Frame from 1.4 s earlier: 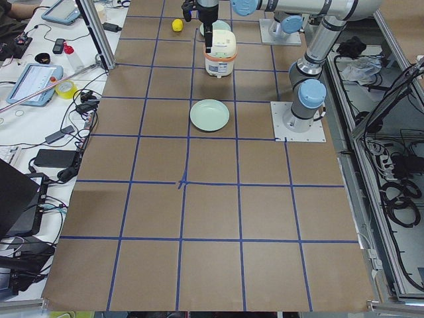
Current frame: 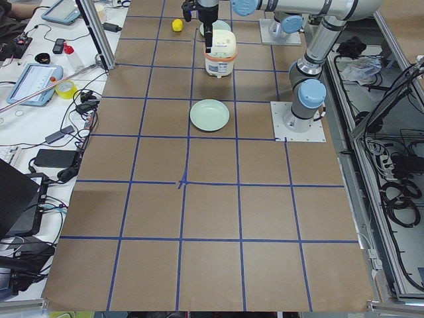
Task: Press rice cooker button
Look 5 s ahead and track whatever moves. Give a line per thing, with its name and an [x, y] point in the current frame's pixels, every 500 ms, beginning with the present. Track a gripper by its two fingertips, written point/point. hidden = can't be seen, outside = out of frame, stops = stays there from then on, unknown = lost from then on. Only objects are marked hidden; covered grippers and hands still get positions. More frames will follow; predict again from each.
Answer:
right gripper: [207, 17]/[207, 15] [207, 17]/[207, 15] [208, 18]/[208, 17] [211, 22]/[211, 20] [213, 25]/[213, 24] [215, 28]/[215, 26] [217, 30]/[217, 29] stops

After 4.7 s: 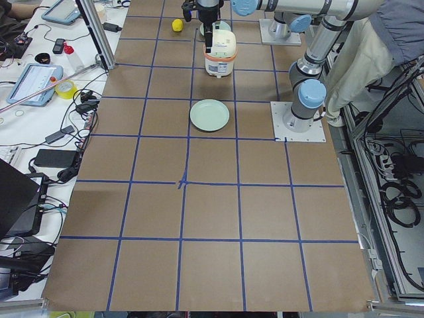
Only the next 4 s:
right gripper: [217, 29]/[217, 28] [218, 31]/[218, 30] [219, 33]/[219, 32] [218, 32]/[218, 30] [215, 28]/[215, 27] [212, 24]/[212, 23] [210, 21]/[210, 20] [208, 18]/[208, 17] [207, 17]/[207, 15]

